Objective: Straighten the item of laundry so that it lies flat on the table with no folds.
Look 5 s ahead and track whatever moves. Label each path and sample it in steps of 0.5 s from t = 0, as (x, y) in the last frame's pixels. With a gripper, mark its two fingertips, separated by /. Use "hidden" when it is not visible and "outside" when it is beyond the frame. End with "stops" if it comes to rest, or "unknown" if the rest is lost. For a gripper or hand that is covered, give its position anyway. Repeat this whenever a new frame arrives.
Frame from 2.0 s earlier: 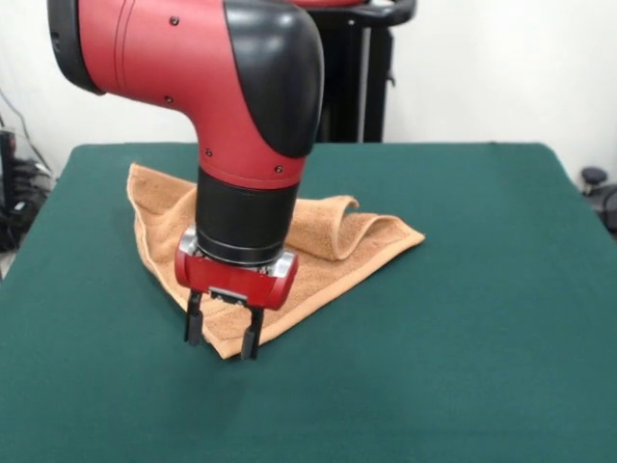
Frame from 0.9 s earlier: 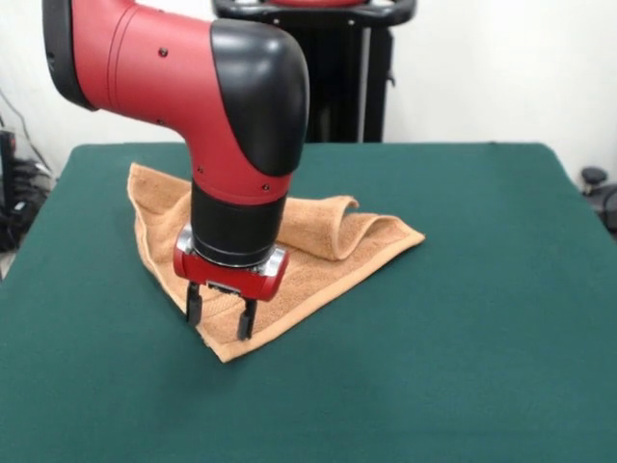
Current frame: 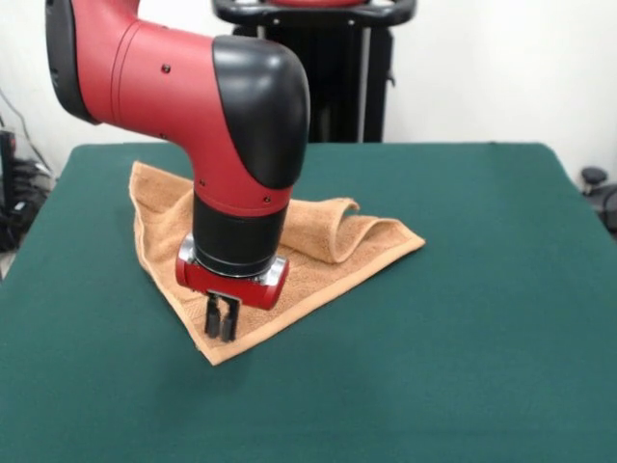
orange towel: (255, 256) (255, 256) (255, 256) (245, 266) (235, 278) (233, 280) stops
gripper: (235, 340)/(208, 332) (222, 336)/(222, 336) (219, 335)/(219, 335) (193, 347)/(193, 347) (148, 363)/(148, 363) (146, 365)/(146, 365) (135, 364)/(135, 364) (105, 328)/(105, 328) (93, 294)/(93, 294) (93, 283)/(93, 283) (137, 286)/(105, 274)

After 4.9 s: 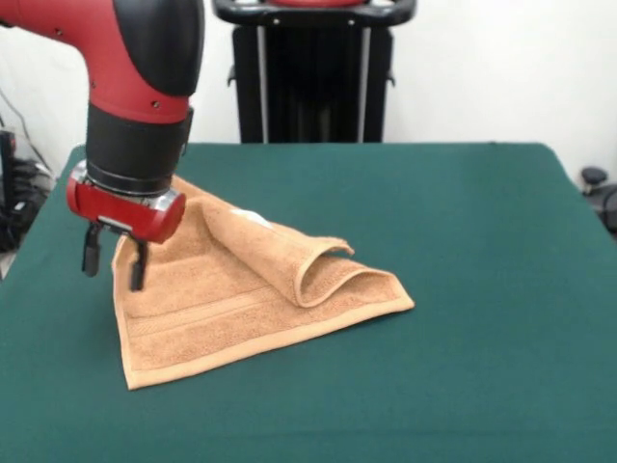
gripper: (120, 282)/(109, 278) (158, 290)/(120, 277) (190, 293)/(152, 282) (251, 297)/(211, 287) (280, 292)/(241, 284) (295, 287)/(256, 278) (327, 276)/(286, 267) (343, 268)/(303, 259) (327, 267)/(290, 256) (315, 251)/(279, 240) (310, 239)/(275, 226)

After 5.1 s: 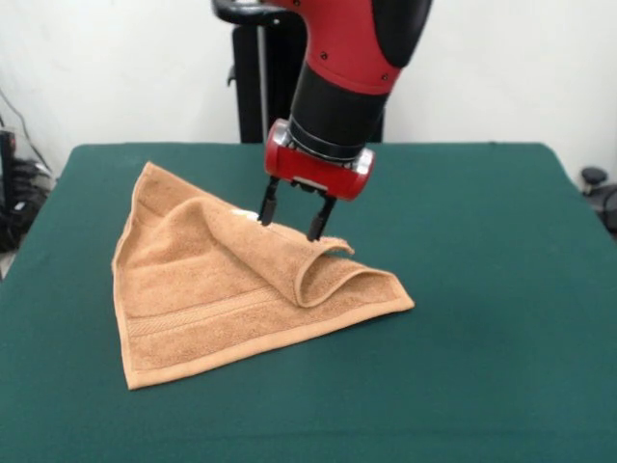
gripper: (308, 237)/(273, 225) (309, 238)/(274, 226) (356, 252)/(322, 239) (371, 256)/(340, 243) (354, 250)/(322, 236) (329, 240)/(297, 224) (285, 229)/(253, 211) (251, 217)/(228, 202) (221, 214)/(221, 214) (201, 205)/(197, 202) (184, 209)/(151, 186)

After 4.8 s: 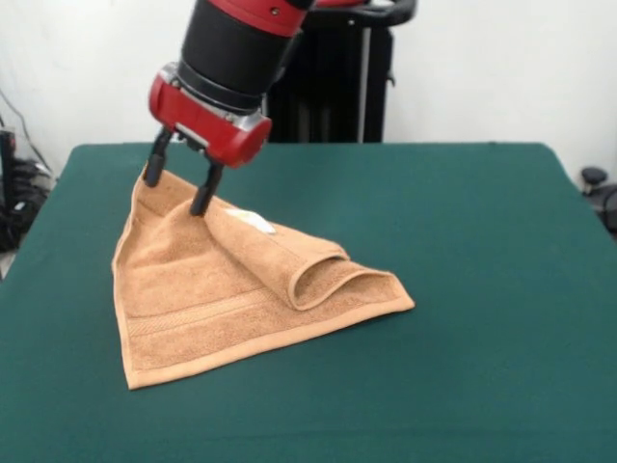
gripper: (189, 210)/(156, 187) (196, 212)/(162, 189) (226, 226)/(192, 206) (248, 248)/(213, 230) (273, 260)/(238, 244) (299, 266)/(262, 250) (311, 266)/(275, 251) (336, 266)/(298, 251) (363, 264)/(324, 251) (362, 258)/(324, 244) (359, 249)/(321, 235)

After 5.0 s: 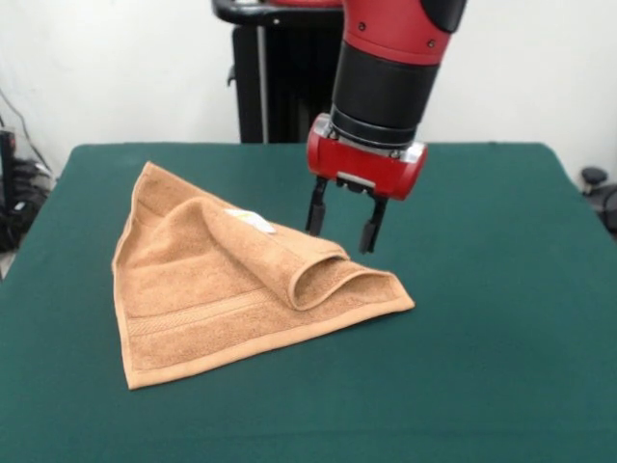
gripper: (359, 249)/(321, 236) (363, 241)/(326, 228) (360, 231)/(323, 216) (351, 223)/(316, 206) (307, 225)/(274, 206) (297, 236)/(266, 217) (304, 246)/(272, 226) (309, 234)/(275, 214) (308, 225)/(272, 204) (307, 246)/(271, 224) (306, 271)/(273, 251)

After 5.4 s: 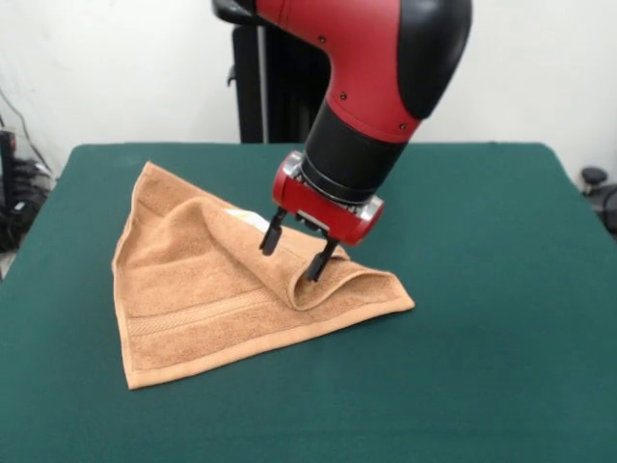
gripper: (305, 276)/(272, 256) (316, 269)/(284, 250) (324, 255)/(293, 236) (308, 232)/(278, 211) (307, 245)/(275, 223) (309, 260)/(276, 238) (307, 270)/(277, 249) (310, 277)/(280, 256) (311, 279)/(281, 258) (315, 281)/(285, 261) (315, 281)/(286, 260)

